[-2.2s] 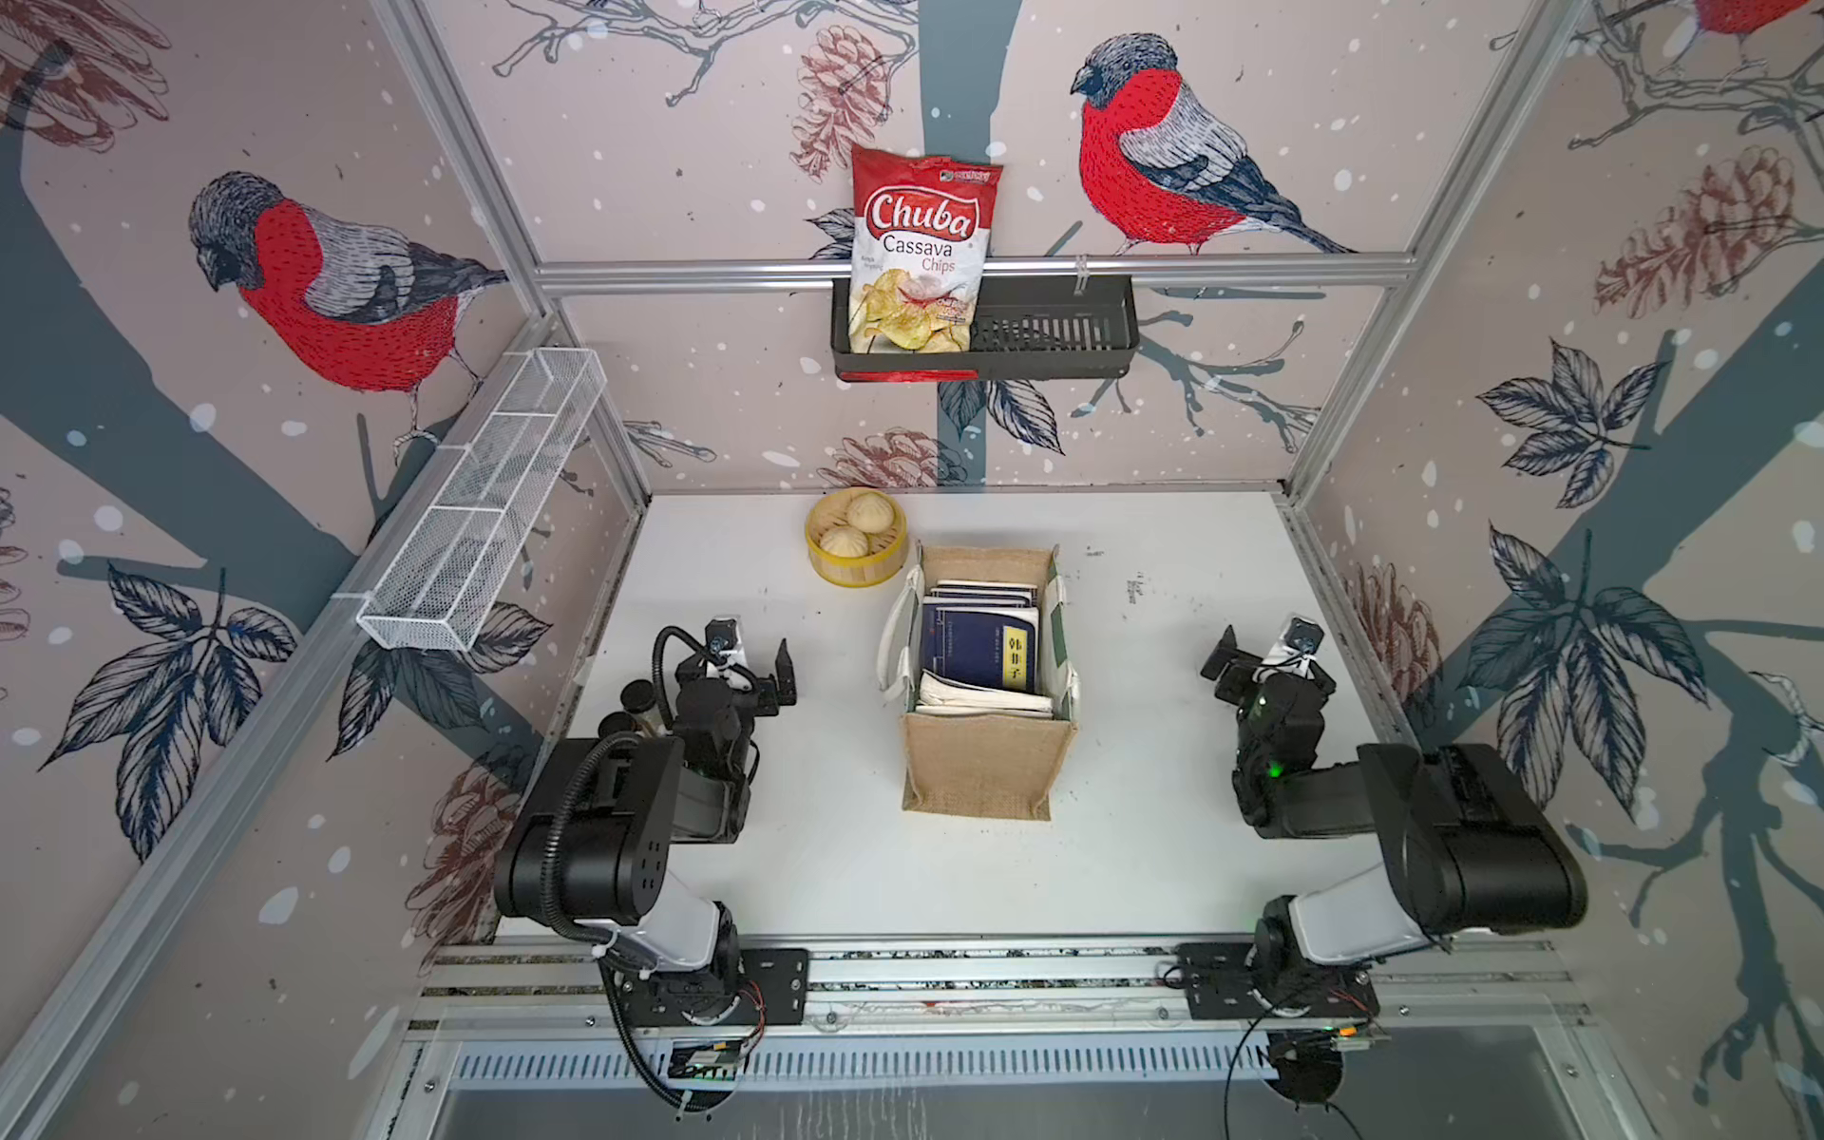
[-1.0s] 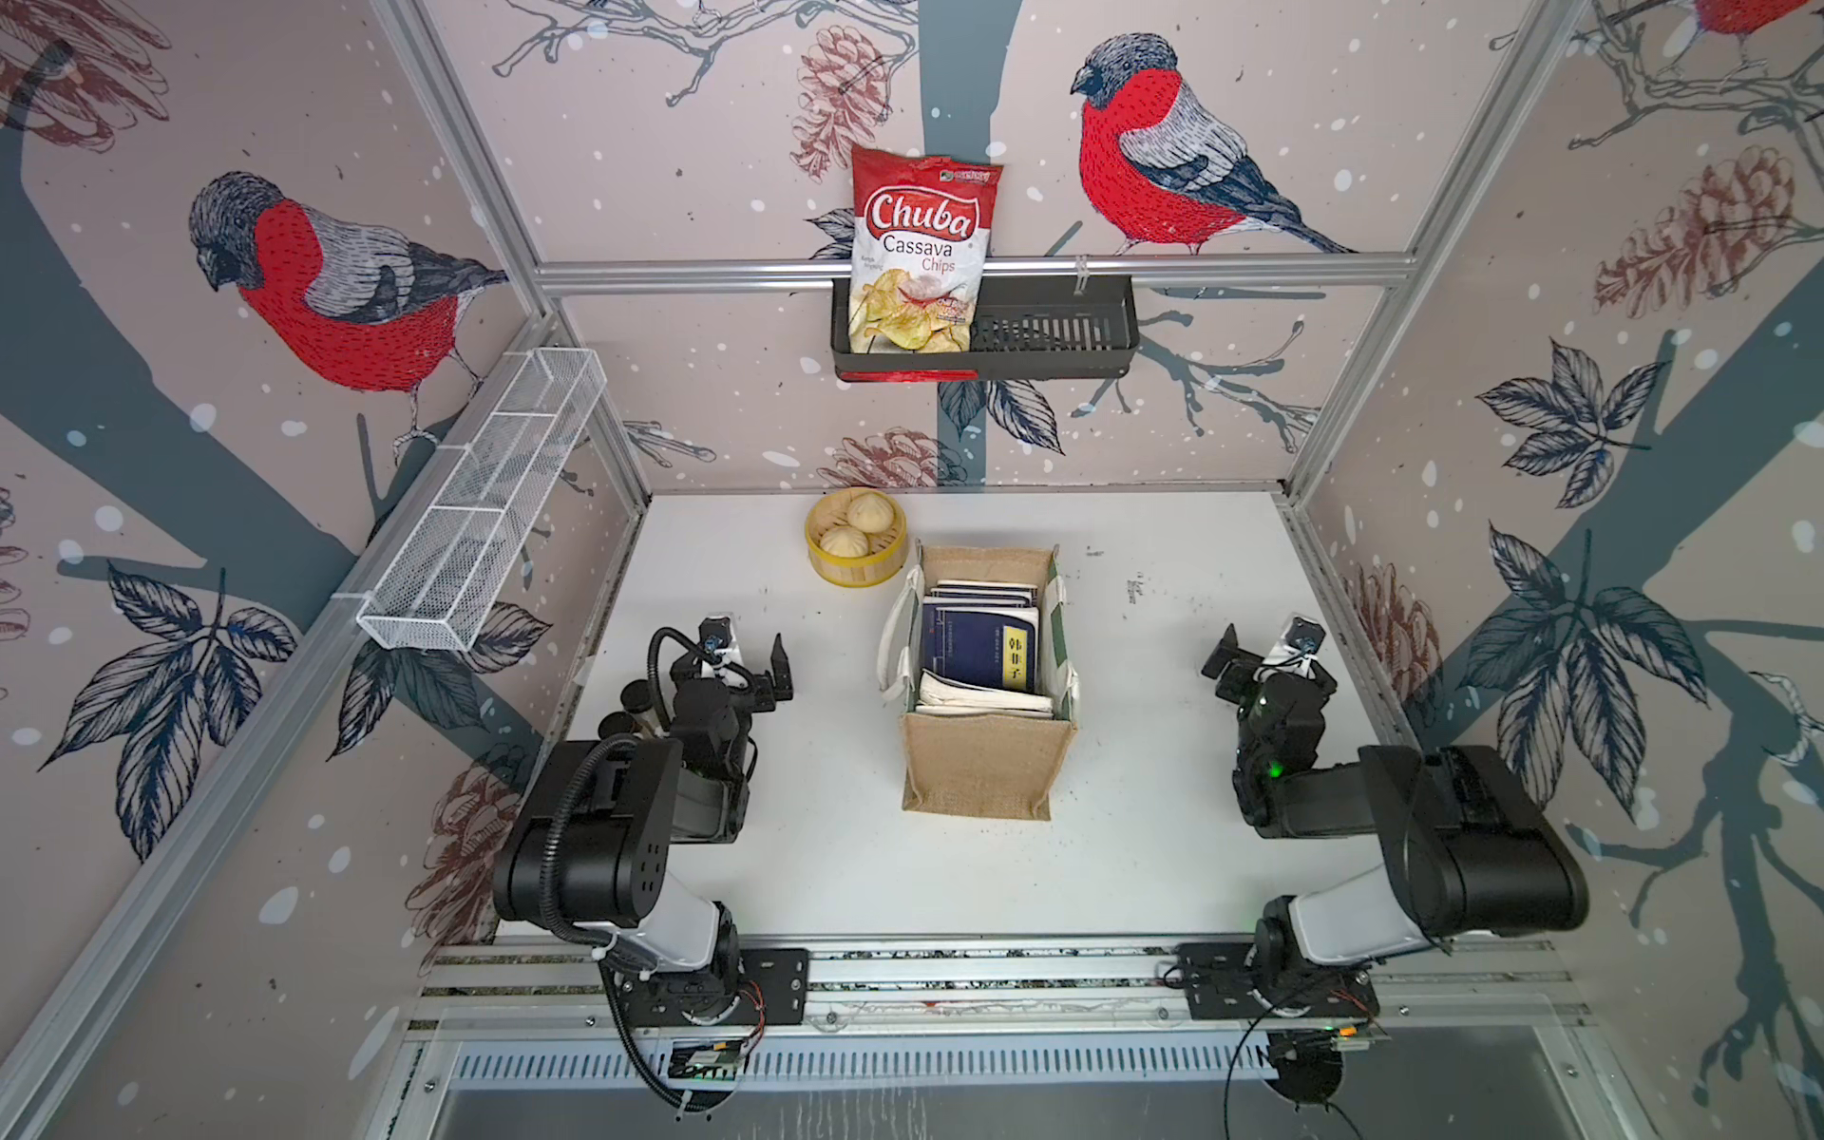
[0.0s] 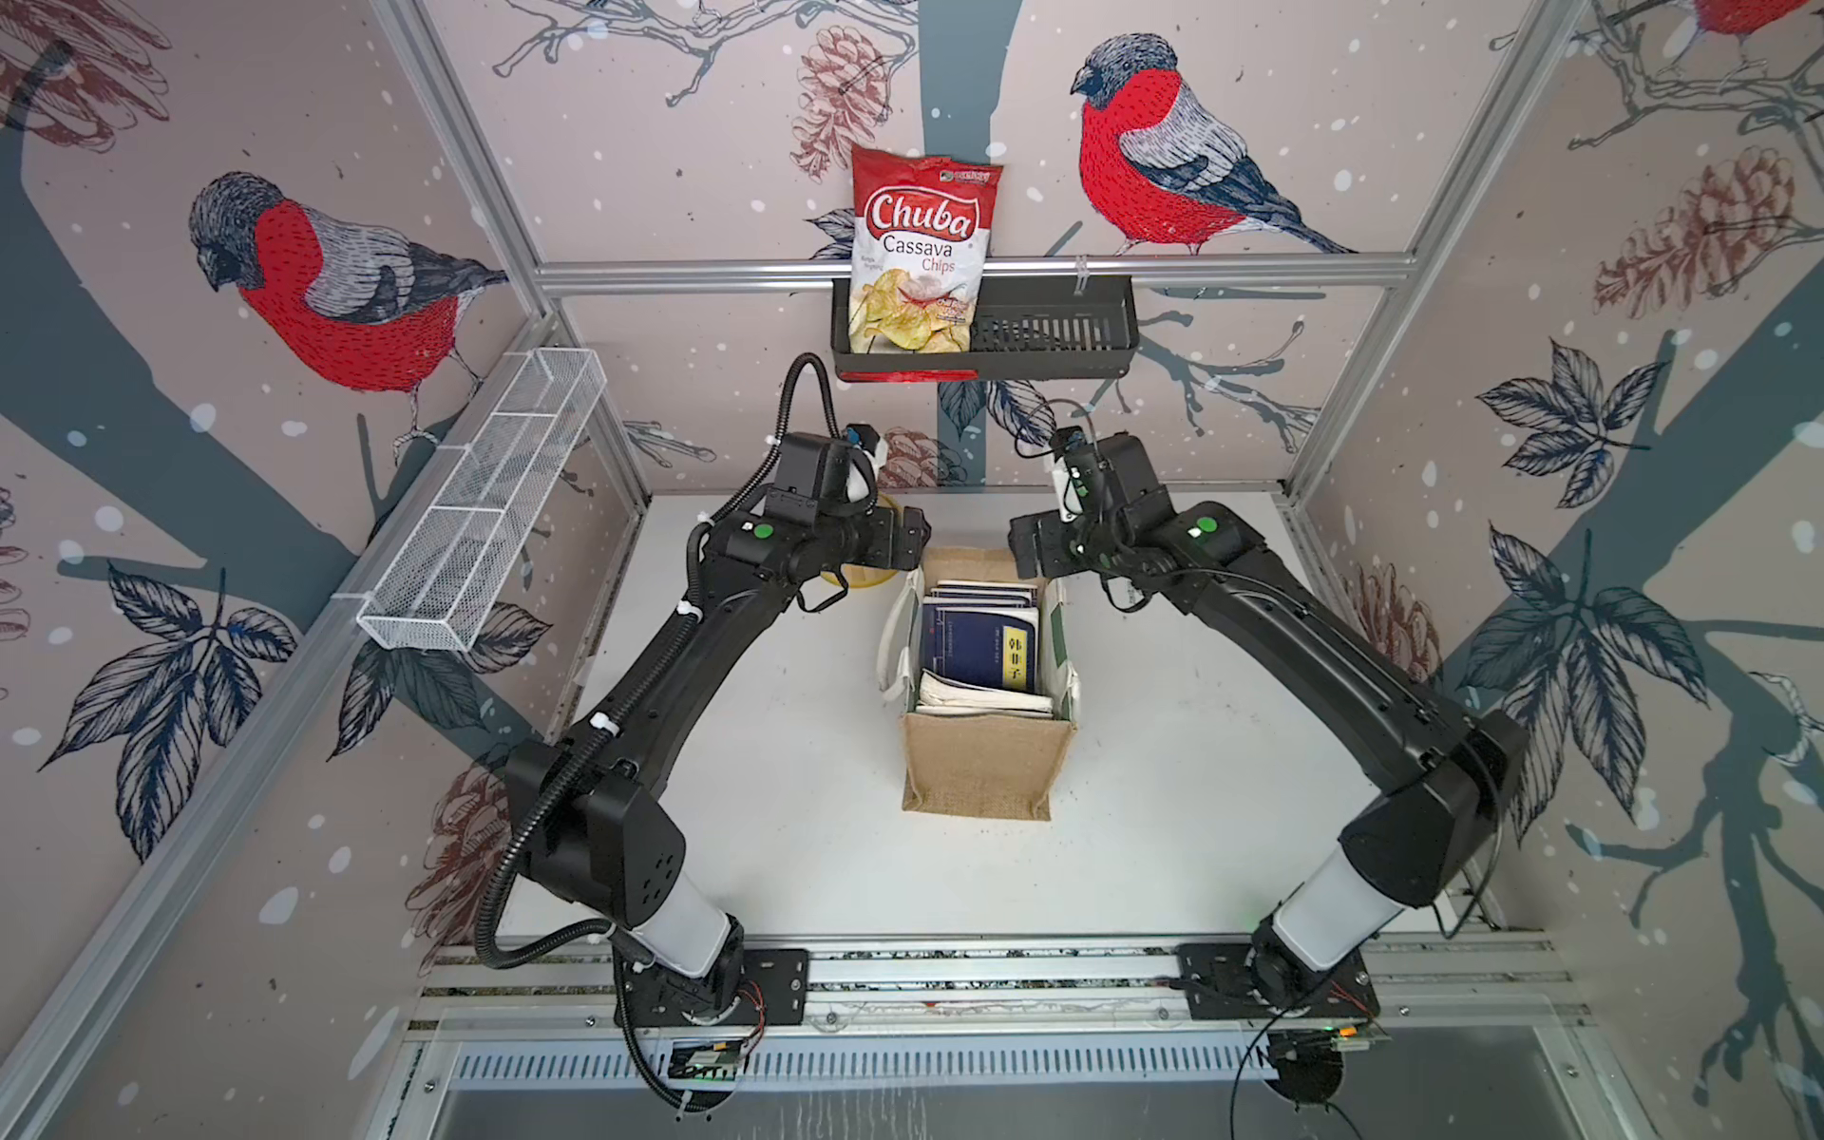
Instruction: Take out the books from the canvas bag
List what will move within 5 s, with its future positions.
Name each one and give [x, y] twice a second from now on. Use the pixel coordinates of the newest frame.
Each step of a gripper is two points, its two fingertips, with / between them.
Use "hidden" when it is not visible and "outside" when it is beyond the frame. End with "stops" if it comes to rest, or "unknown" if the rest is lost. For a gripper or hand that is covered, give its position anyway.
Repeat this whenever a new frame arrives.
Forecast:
robot's left gripper: [859, 521]/[925, 529] [869, 559]/[931, 559] [882, 577]/[937, 576] [883, 599]/[935, 597] [886, 596]/[938, 593] [889, 573]/[941, 570] [891, 585]/[944, 582] [893, 602]/[946, 599] stops
robot's right gripper: [1013, 540]/[1084, 525] [963, 620]/[1014, 590] [962, 644]/[1011, 613] [970, 649]/[1004, 629] [983, 649]/[993, 643] [982, 645]/[1025, 620] [979, 621]/[1040, 589] [970, 626]/[1021, 600] [976, 638]/[1016, 616] [983, 641]/[1012, 626] [977, 669]/[1005, 649]

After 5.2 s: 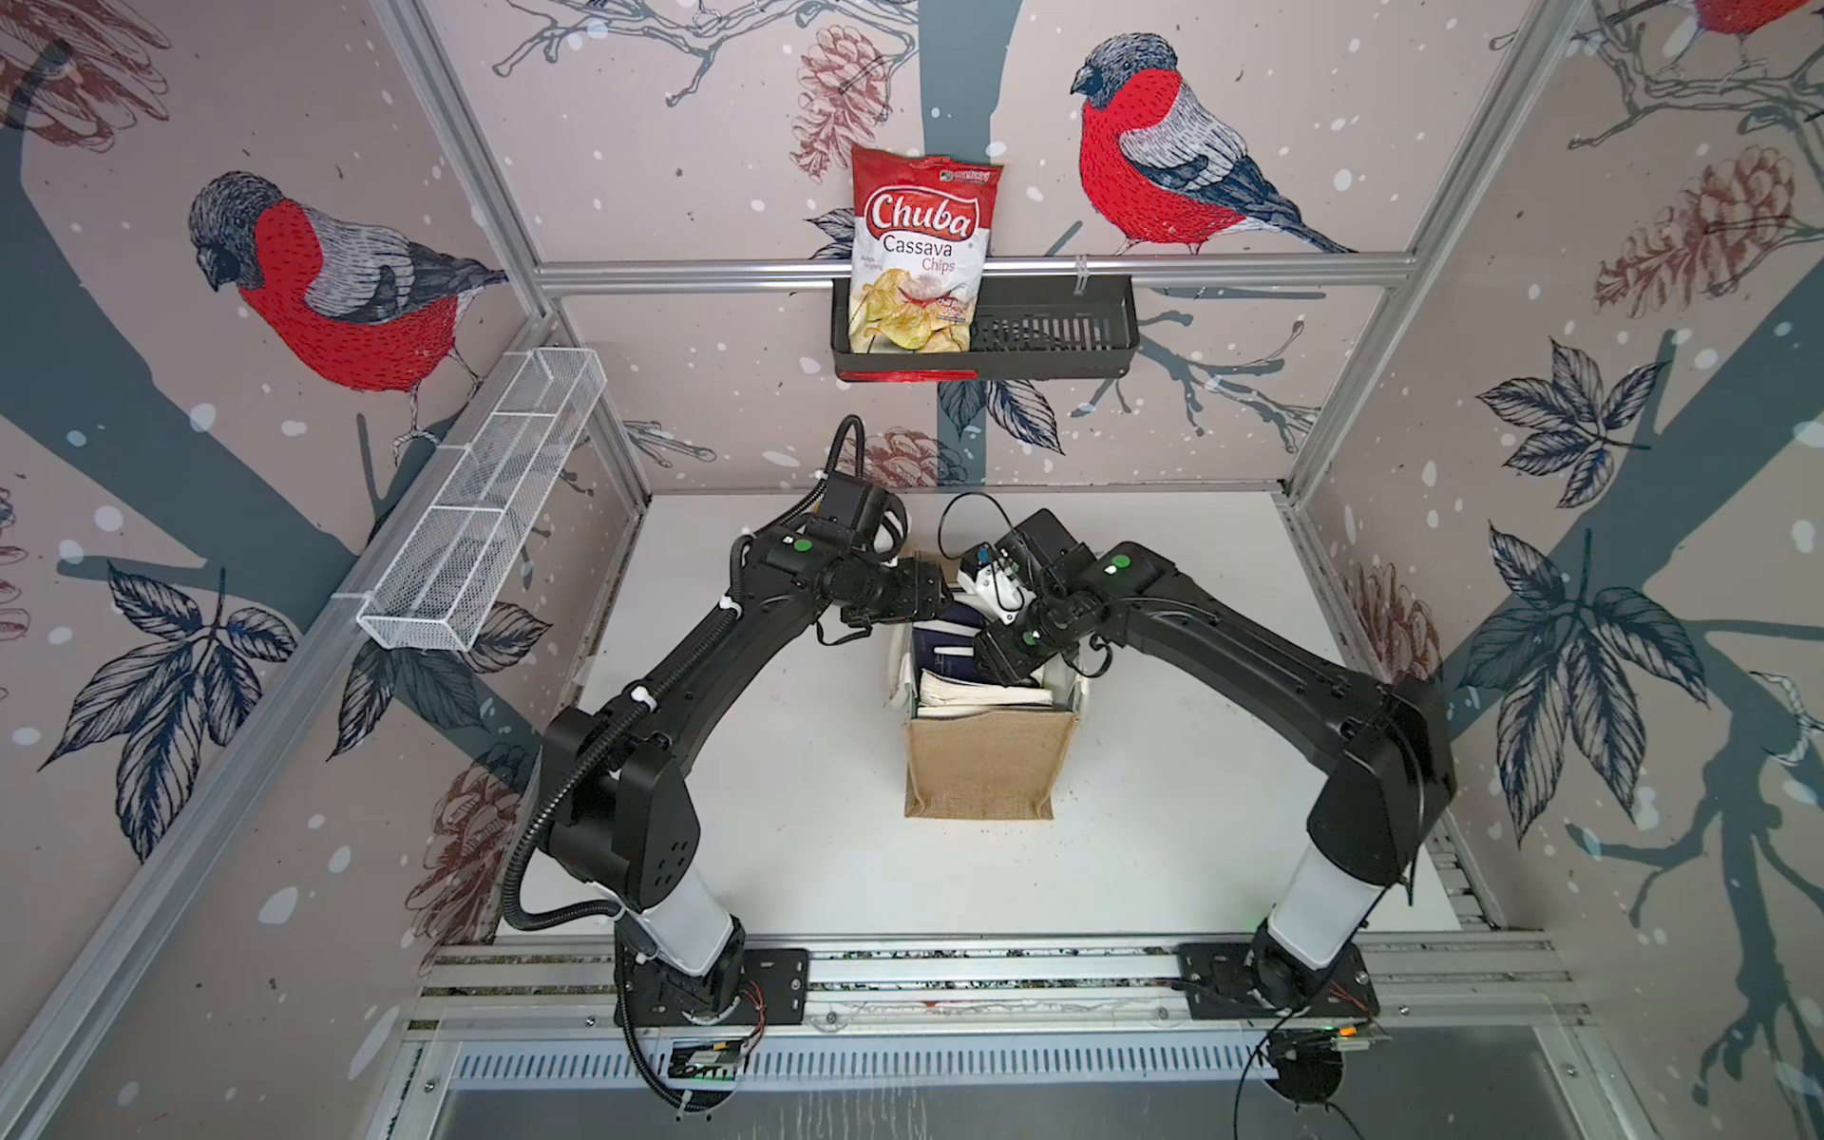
navy book with yellow label: [980, 650] [980, 650] [980, 651] [980, 655] [981, 655] [991, 639] [1029, 573] [1102, 500] [1155, 527] [1159, 601] [1162, 634]
robot's left gripper: [900, 608]/[951, 602] [899, 609]/[951, 603] [901, 605]/[953, 599] [900, 608]/[952, 602] [900, 608]/[952, 602] [901, 594]/[954, 588] [886, 526]/[943, 517] [859, 512]/[915, 495] [871, 528]/[925, 510] [878, 548]/[931, 529] [880, 557]/[933, 539]
robot's right gripper: [976, 670]/[1007, 648] [992, 673]/[1017, 655] [982, 688]/[1030, 655] [977, 679]/[1030, 647] [988, 674]/[1004, 663] [993, 648]/[998, 644] [1020, 587]/[1026, 584] [1144, 489]/[1150, 490] [1198, 534]/[1202, 537] [1194, 616]/[1198, 620] [1200, 656]/[1218, 675]

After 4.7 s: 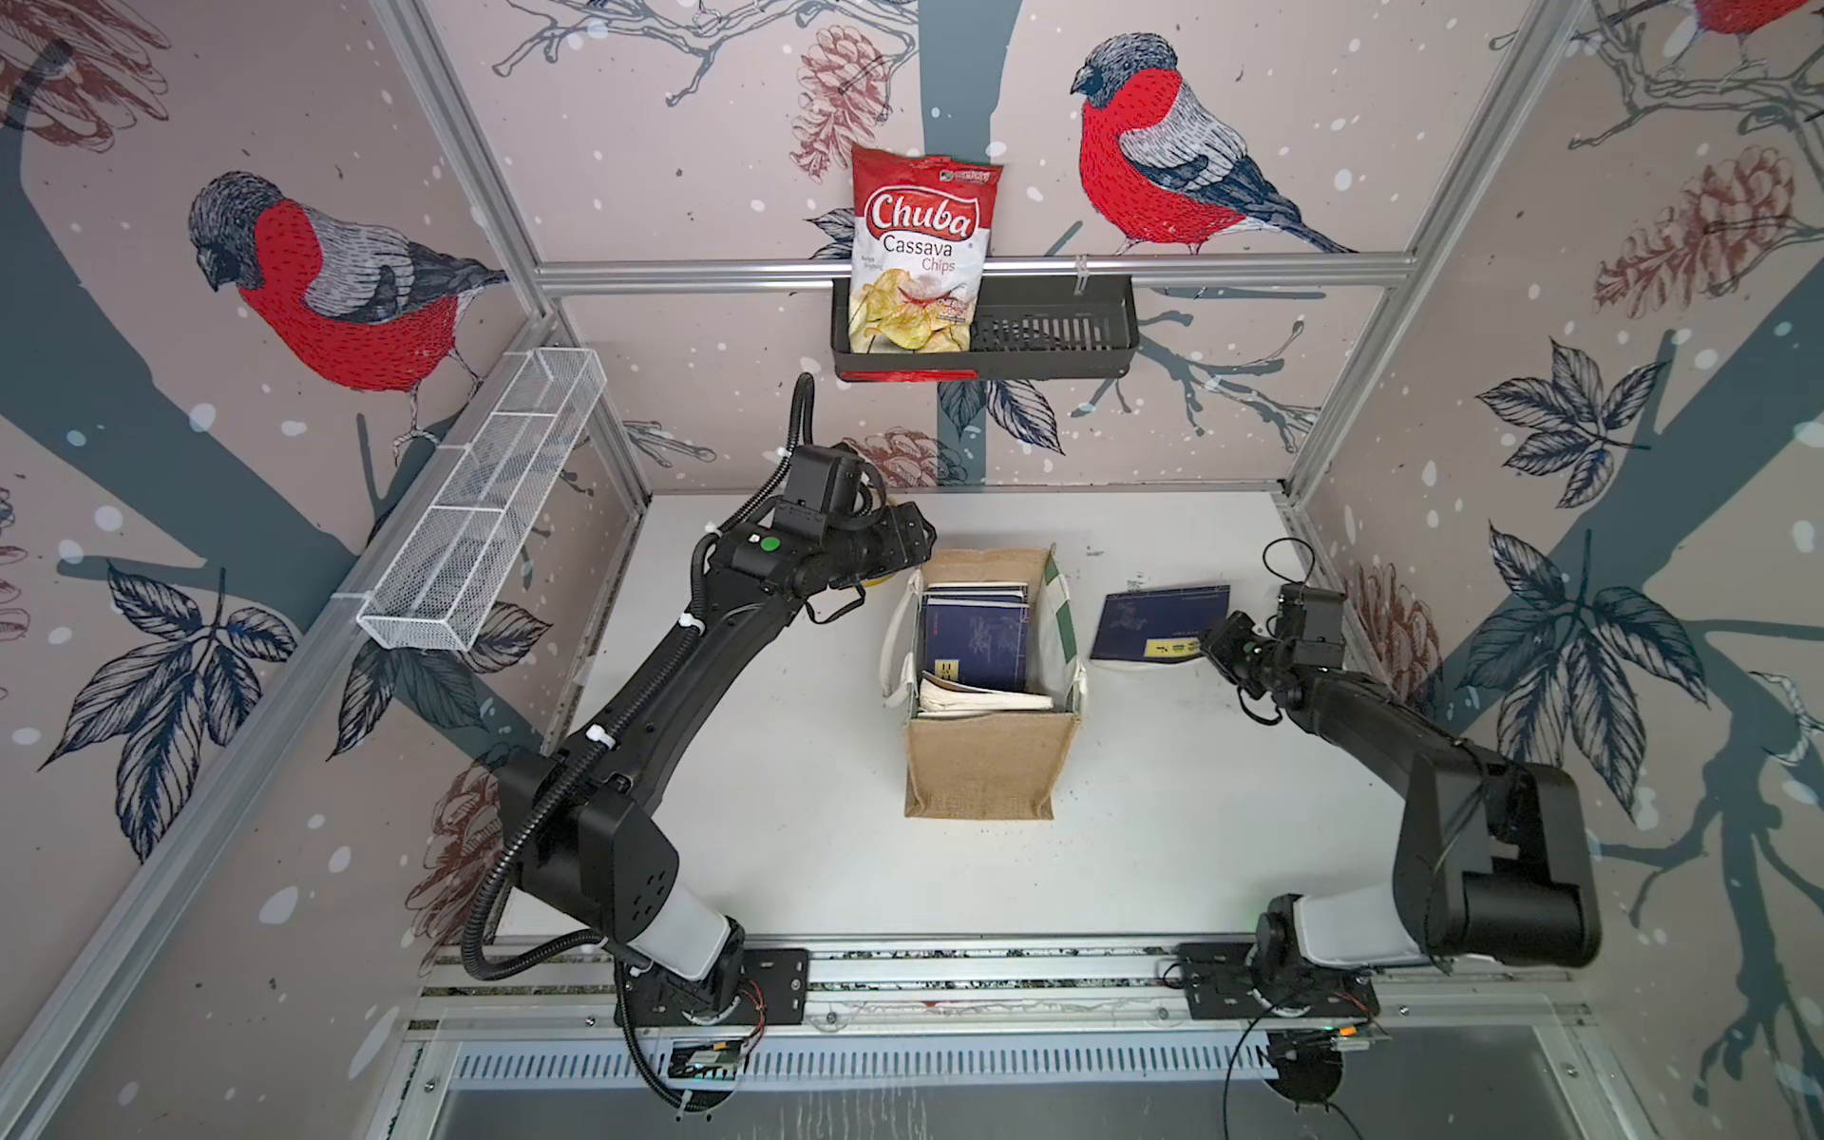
robot's left gripper: [879, 551]/[932, 533] [879, 557]/[932, 538] [877, 552]/[930, 533] [883, 556]/[937, 541] [876, 579]/[930, 566] [872, 593]/[927, 582] [870, 614]/[926, 605] [866, 626]/[923, 618] [865, 648]/[922, 641] stops
robot's right gripper: [1201, 636]/[1206, 641] [1195, 650]/[1227, 681] [1158, 614]/[1205, 642] [1046, 576]/[1102, 571] [994, 582]/[1047, 558] [965, 615]/[1012, 584] [959, 622]/[1006, 591] [959, 616]/[1005, 586] [964, 619]/[1004, 593] [956, 654]/[999, 621] [968, 709]/[1010, 672]

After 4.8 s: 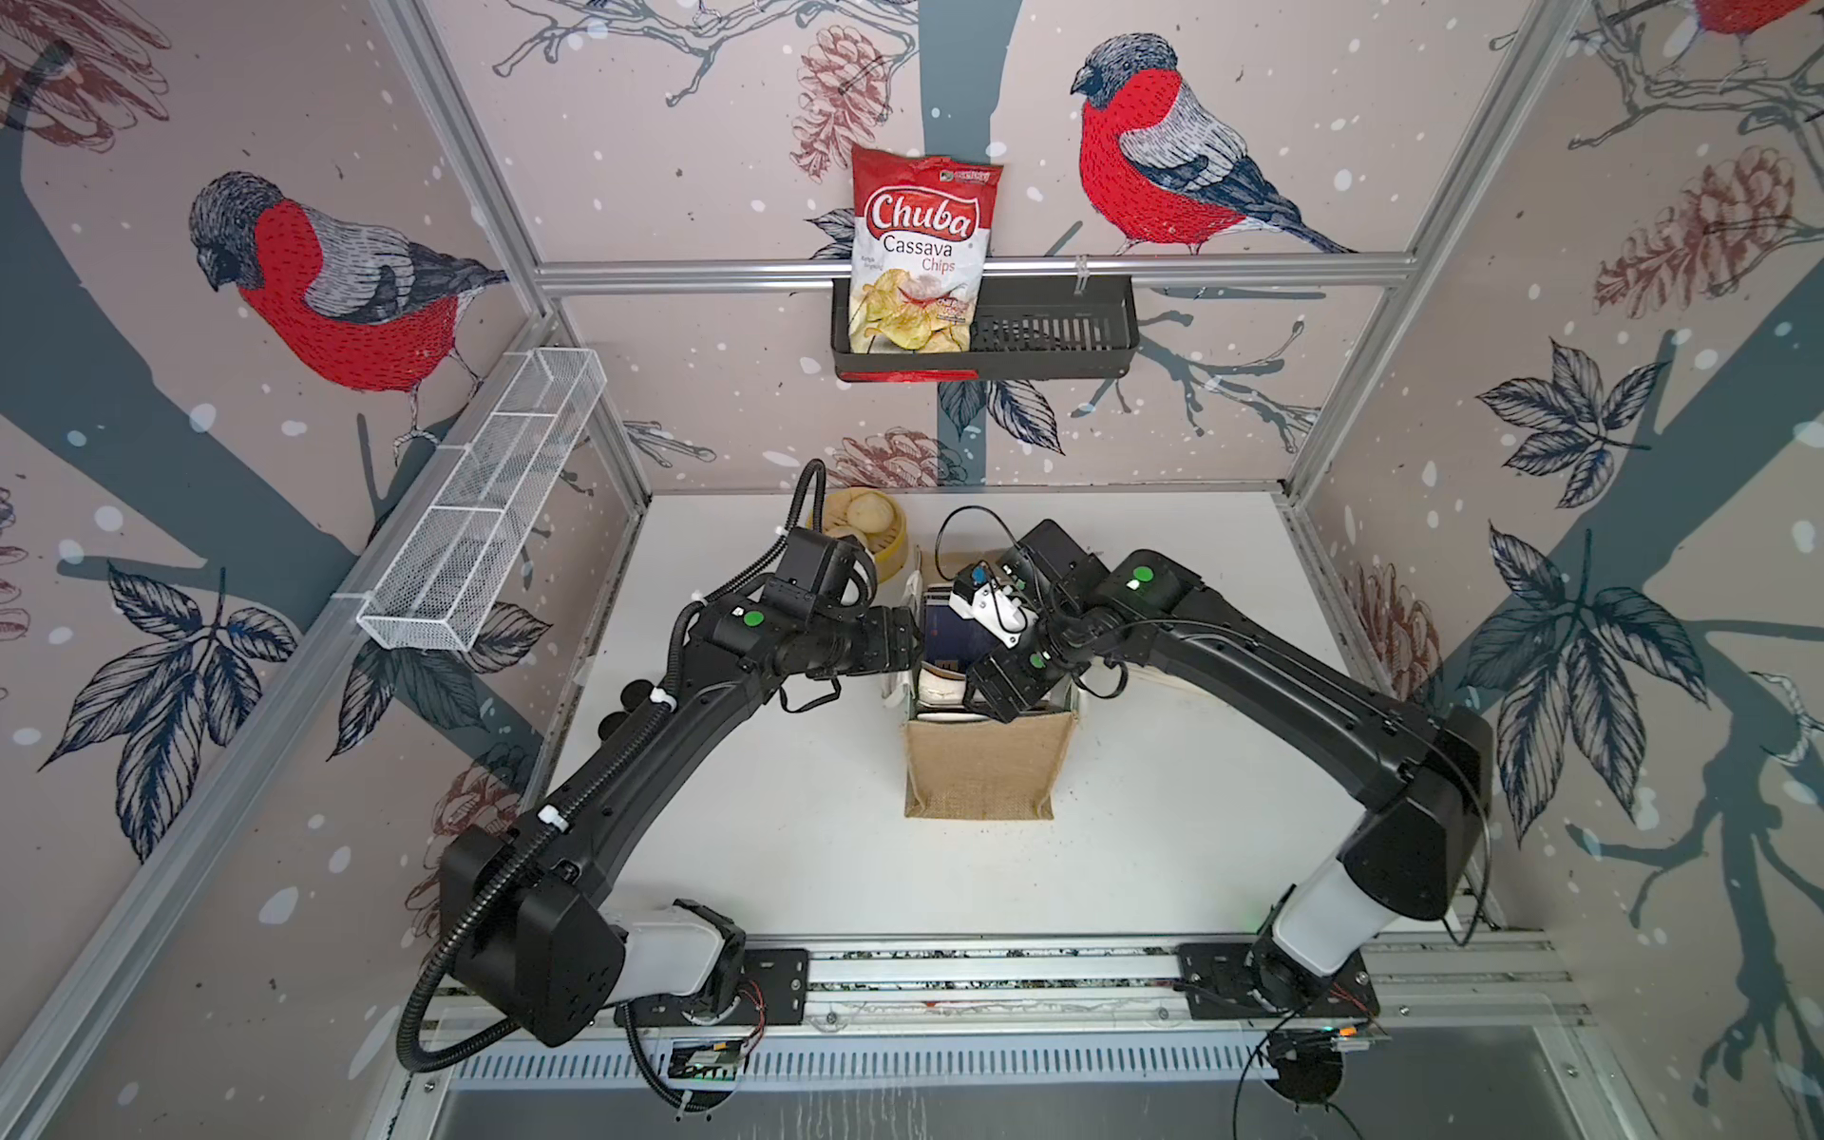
orange-brown and black book: [983, 704] [983, 691] [983, 682] [983, 684] [983, 687] [980, 679] [982, 642] [1051, 535] [1138, 478] [1188, 513] [1177, 609]
robot's left gripper: [864, 651]/[922, 643] [865, 653]/[922, 646] [865, 655]/[922, 647] [863, 656]/[921, 649] [862, 649]/[920, 643] [858, 626]/[917, 620] [856, 616]/[916, 610] [844, 607]/[905, 597] [852, 595]/[912, 585] stops
robot's right gripper: [969, 705]/[1010, 669] [976, 678]/[1010, 652] [968, 679]/[1006, 652] [963, 681]/[994, 658] [975, 669]/[988, 658] [975, 666]/[981, 660] [981, 622]/[987, 616] [1051, 525]/[1060, 522] [1183, 451]/[1191, 454] [1254, 514]/[1258, 520] [1237, 602]/[1241, 607]

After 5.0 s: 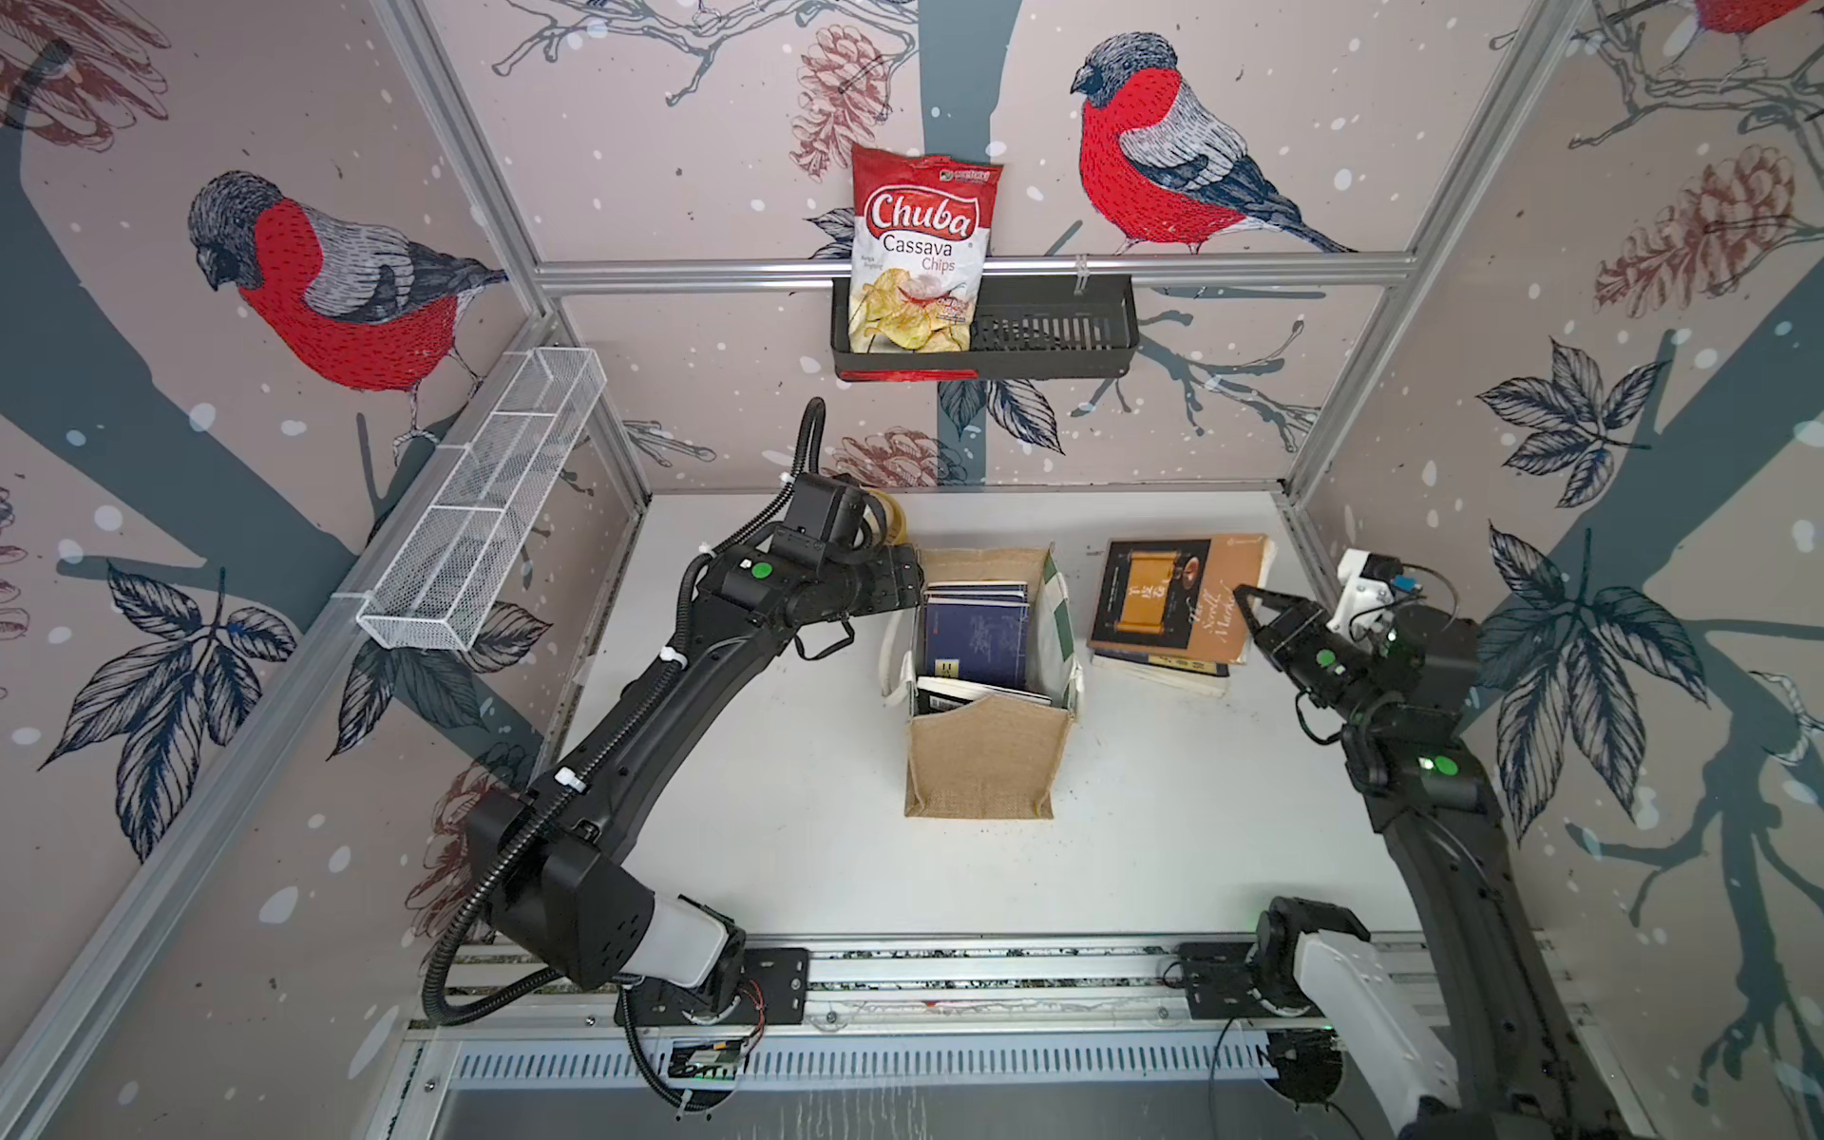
orange-brown and black book: [1180, 598] [1140, 748] [1144, 765] [1153, 781] stops
robot's left gripper: [860, 587]/[920, 576] [877, 586]/[936, 576] [879, 586]/[939, 576] [881, 582]/[940, 573] [884, 566]/[944, 568] [879, 577]/[938, 587] [890, 599]/[938, 605] [894, 621]/[927, 627] [889, 637]/[912, 642] [885, 660]/[906, 664] [885, 659]/[907, 664]
robot's right gripper: [1240, 589]/[1244, 594] [1202, 745]/[1205, 752] [1204, 784]/[1208, 792] [1226, 772]/[1261, 836] [1169, 669]/[1223, 722] [1065, 544]/[1130, 563] [978, 597]/[1032, 583] [949, 644]/[992, 624] [935, 692]/[979, 663] [938, 687]/[969, 666] [951, 673]/[957, 667]

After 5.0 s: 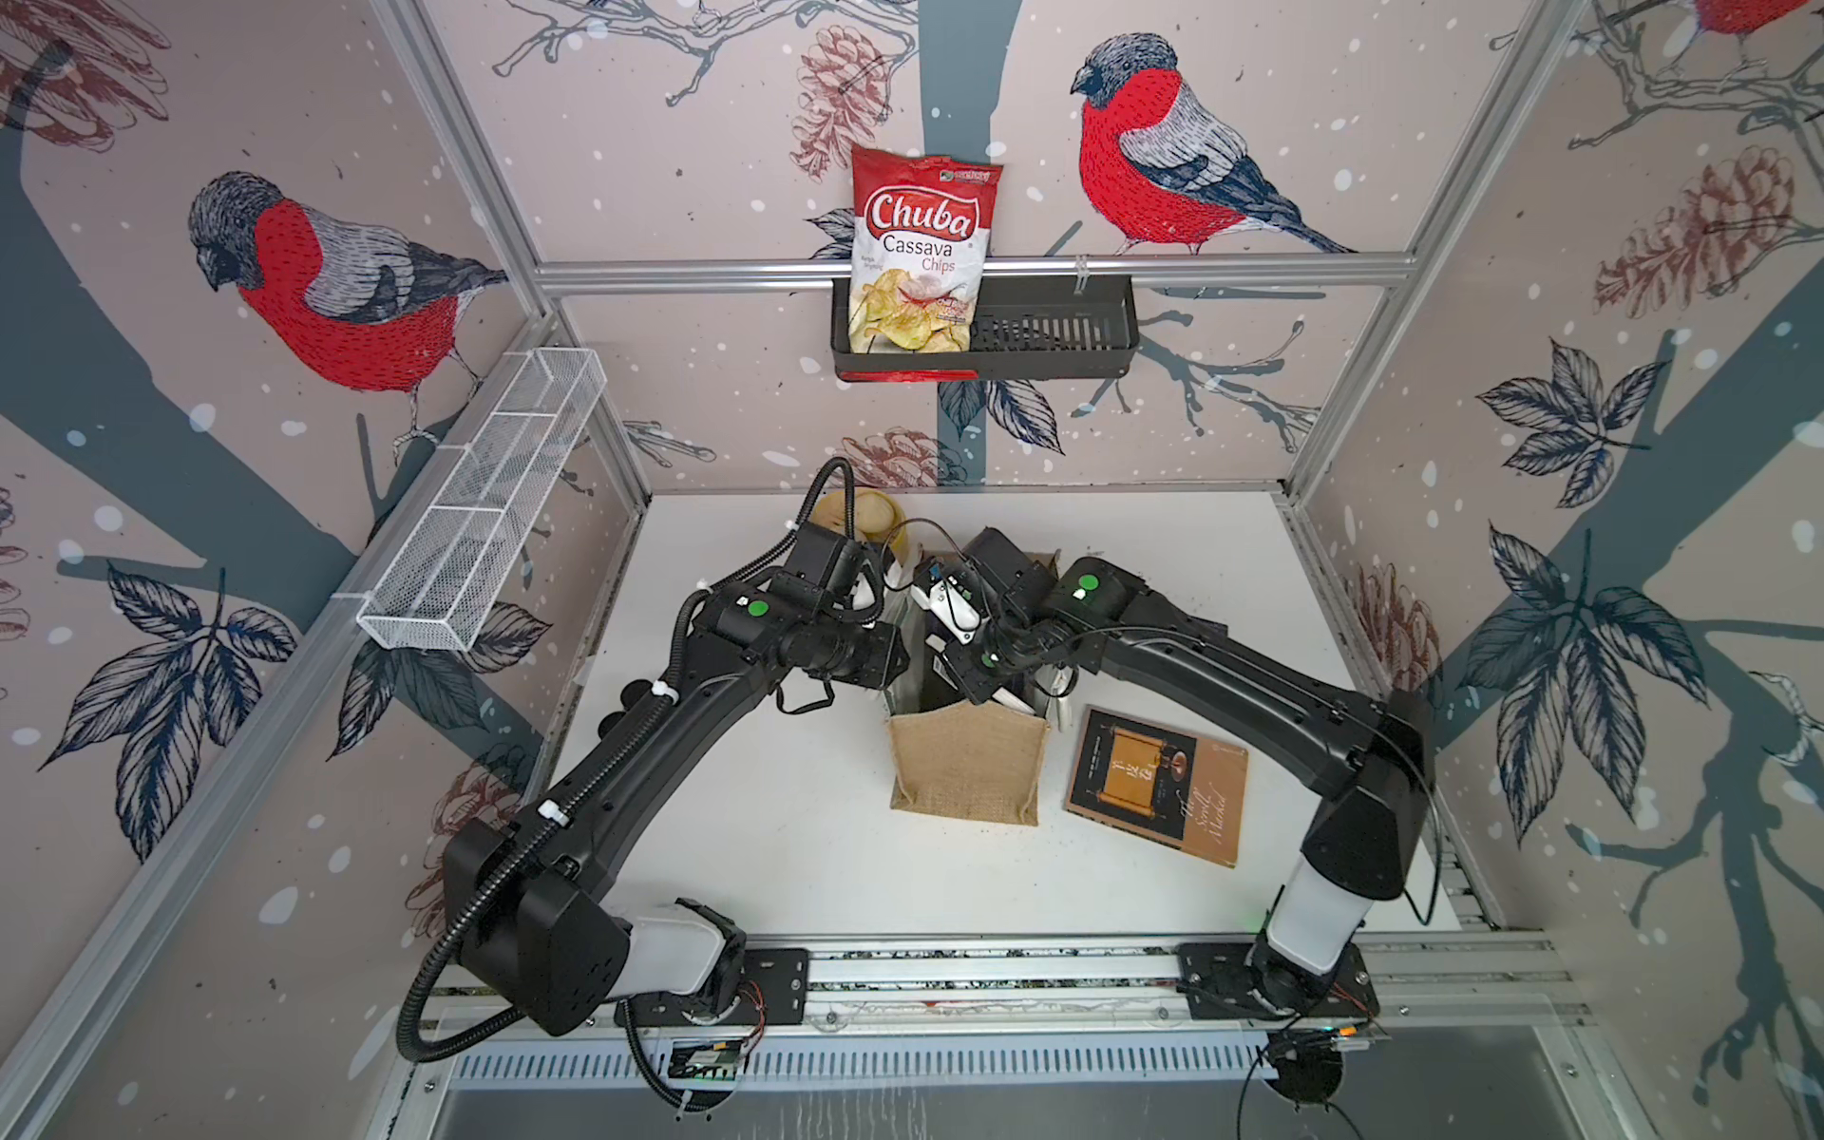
black book with gold text: [972, 693] [977, 658] [1026, 564] [1086, 476] [1150, 479] [1069, 479] [986, 491] [993, 476] [1126, 517] [1197, 585] [1220, 557]
robot's left gripper: [885, 659]/[907, 664] [886, 658]/[908, 663] [887, 655]/[910, 661] [888, 645]/[913, 651] [879, 622]/[910, 630] [832, 561]/[886, 563] [787, 539]/[841, 524] [779, 544]/[830, 523] [792, 544]/[841, 523] [817, 539]/[863, 517] [831, 545]/[877, 525]
robot's right gripper: [951, 673]/[957, 667] [960, 634]/[969, 629] [1037, 521]/[1046, 519] [1139, 439]/[1146, 442] [1225, 461]/[1230, 467] [1180, 435]/[1185, 440] [1020, 462]/[1026, 466] [1060, 432]/[1064, 437] [1197, 507]/[1200, 513] [1257, 598]/[1257, 605] [1283, 559]/[1282, 565]

